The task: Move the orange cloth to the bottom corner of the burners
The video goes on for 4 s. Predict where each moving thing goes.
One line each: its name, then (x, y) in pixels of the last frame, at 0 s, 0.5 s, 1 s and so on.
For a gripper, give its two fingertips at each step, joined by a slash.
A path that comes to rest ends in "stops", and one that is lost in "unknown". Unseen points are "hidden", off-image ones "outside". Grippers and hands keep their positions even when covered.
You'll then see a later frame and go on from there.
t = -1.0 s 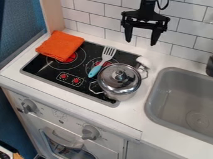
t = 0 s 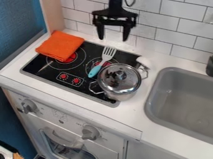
orange cloth: (60, 46) (60, 46) (60, 46) (60, 46) (60, 46) (64, 49) (77, 59) (75, 70) (72, 76)
spatula with teal handle: (103, 60) (103, 60) (103, 60) (103, 60) (103, 60) (103, 60) (103, 60) (103, 66) (103, 66)
black robot gripper: (101, 39)/(124, 41) (71, 30)/(94, 28) (56, 33)/(76, 30) (47, 39)/(66, 35) (50, 46)/(68, 41) (54, 52)/(72, 48) (66, 61)/(86, 59) (64, 71)/(85, 69) (60, 76)/(82, 75)

